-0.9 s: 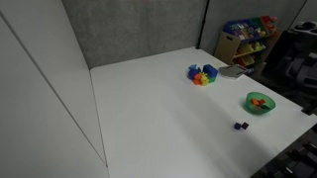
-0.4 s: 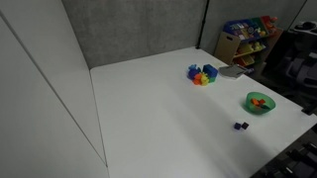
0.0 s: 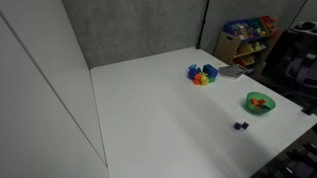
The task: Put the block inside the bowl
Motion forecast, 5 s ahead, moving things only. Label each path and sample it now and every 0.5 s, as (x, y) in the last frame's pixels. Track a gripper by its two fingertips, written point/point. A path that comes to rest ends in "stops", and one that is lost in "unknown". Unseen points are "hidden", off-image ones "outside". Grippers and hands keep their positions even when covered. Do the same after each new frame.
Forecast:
purple block: (237, 126) (237, 126) (237, 126) (237, 126) (237, 126) (237, 126) (237, 125) (237, 119) (241, 110) (266, 97) (266, 105)
gripper: outside/(307, 66) (297, 71)/(283, 78) (275, 89)/(264, 98) (256, 102)/(249, 112) (246, 113)/(240, 123) (241, 119)/(235, 129) (239, 123)/(234, 132) (237, 125)/(235, 128) (242, 109)/(240, 112) (268, 96)/(264, 99) (303, 92)/(291, 98)

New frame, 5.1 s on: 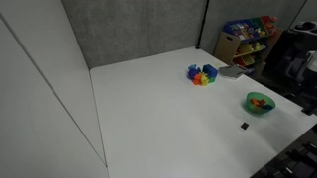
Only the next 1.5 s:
gripper: (308, 92)/(294, 98) outside outside outside

